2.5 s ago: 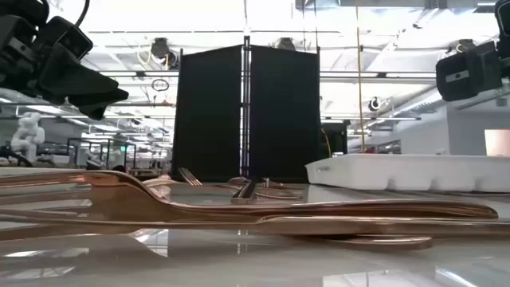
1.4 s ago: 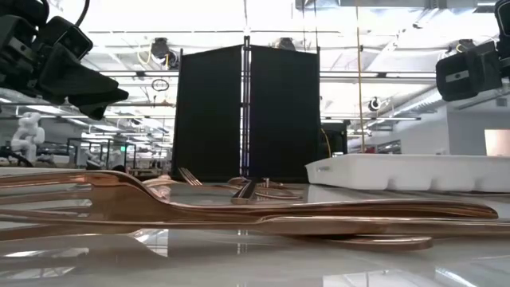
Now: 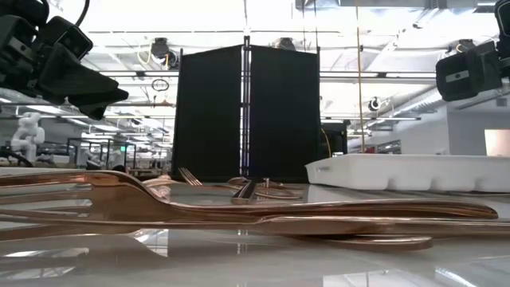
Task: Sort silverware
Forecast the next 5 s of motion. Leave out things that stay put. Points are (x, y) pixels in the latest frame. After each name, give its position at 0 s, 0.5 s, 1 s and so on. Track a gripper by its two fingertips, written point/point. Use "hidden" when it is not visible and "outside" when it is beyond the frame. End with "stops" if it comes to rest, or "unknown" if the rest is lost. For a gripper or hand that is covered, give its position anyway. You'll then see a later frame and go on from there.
robot's left gripper: (125, 96)/(116, 88) (125, 96)/(116, 88) (125, 96)/(116, 88) (125, 96)/(116, 88) (125, 96)/(116, 88) (125, 96)/(116, 88) (128, 86)/(118, 76) (135, 50)/(127, 38) (142, 62)/(139, 52) (156, 32)/(153, 23) (160, 31)/(157, 24)
robot's right gripper: outside/(491, 57) outside/(491, 57) outside/(491, 57) outside/(491, 57) outside/(491, 57) outside/(491, 57) (499, 50)/(455, 56) (422, 18)/(407, 28) (400, 31)/(394, 48) (367, 31)/(367, 46) (276, 61)/(288, 76)

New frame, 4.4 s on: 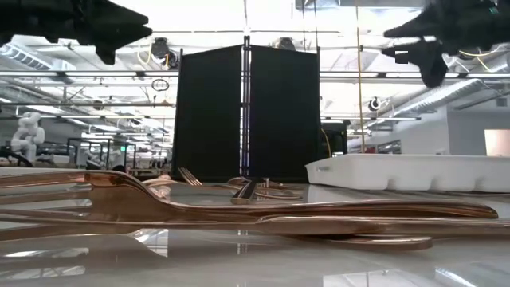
copper table knife: (245, 191) (245, 191) (244, 191) (233, 191) (236, 190) (236, 190) (239, 190) (249, 184) (242, 145) (338, 94) (414, 118)
copper fork: (234, 187) (234, 187) (233, 187) (221, 187) (222, 187) (222, 187) (222, 187) (223, 187) (228, 187) stops
robot's right gripper: (378, 35)/(377, 50) (293, 47)/(302, 62) (252, 150)/(270, 156) (241, 186)/(261, 191) (224, 154)/(244, 163) (224, 166)/(245, 175) (223, 195)/(244, 202) (240, 200)/(245, 201) (235, 145)/(237, 146) (344, 99)/(345, 99) (418, 122)/(420, 121)

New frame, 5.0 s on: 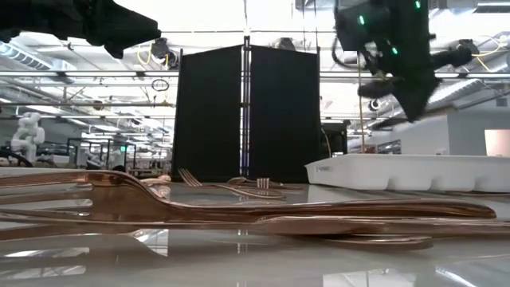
robot's left gripper: (160, 32)/(157, 25) (160, 33)/(157, 27) (160, 35)/(156, 29) (160, 35)/(156, 29) (160, 35)/(156, 29) (160, 36)/(156, 30) (160, 22)/(157, 13) (160, 23)/(157, 14) (160, 14)/(157, 5) outside outside
robot's right gripper: (418, 122)/(420, 121) (441, 161)/(443, 161) (449, 173)/(451, 173) (447, 174)/(455, 172) (451, 170)/(461, 166) (413, 133)/(422, 131) (398, 106)/(409, 109) (422, 94)/(434, 99) (419, 90)/(429, 96) (433, 99)/(446, 106) outside

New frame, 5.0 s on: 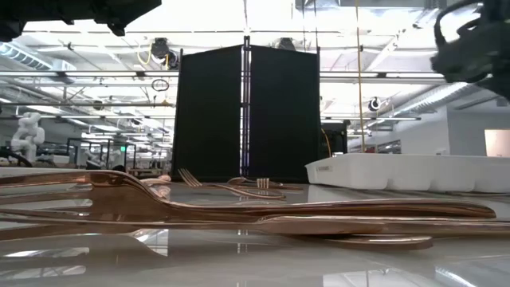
white cutlery tray: (413, 173) (413, 173) (413, 173) (413, 173) (413, 173) (413, 173) (397, 175) stops
robot's right gripper: outside outside outside outside outside outside outside outside (475, 121)/(478, 121) (412, 154)/(414, 154) (397, 163)/(400, 163)

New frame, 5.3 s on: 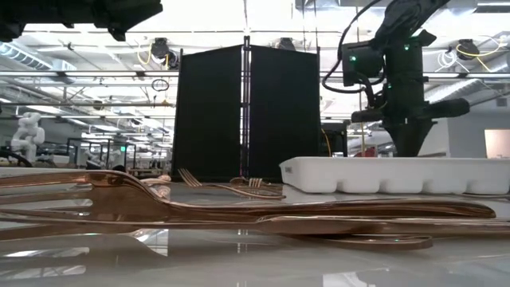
robot's right gripper: (407, 162)/(410, 162) (403, 162)/(406, 162) (392, 162)/(409, 161) (352, 154)/(367, 157) (283, 38)/(289, 61) outside (463, 65)/(394, 119) outside/(437, 186) (508, 181)/(425, 197) (418, 178)/(373, 188) (389, 145)/(349, 168)

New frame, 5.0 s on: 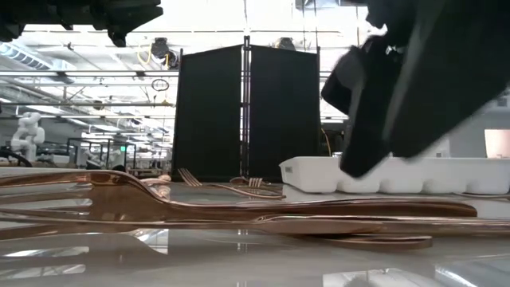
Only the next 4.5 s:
copper table knife: (267, 225) (267, 225) (272, 230) (272, 237) (268, 228) (274, 150) (325, 71) (397, 102) (419, 135) hidden
copper fork: (216, 209) (216, 209) (212, 211) (210, 214) (211, 215) (206, 209) stops
robot's right gripper: (389, 145)/(349, 168) (430, 128)/(370, 161) (449, 238)/(381, 237) (410, 245)/(369, 233) outside (406, 154)/(392, 157) (324, 41)/(324, 45) (405, 98)/(409, 97) (413, 159)/(417, 158) (404, 174)/(412, 172)

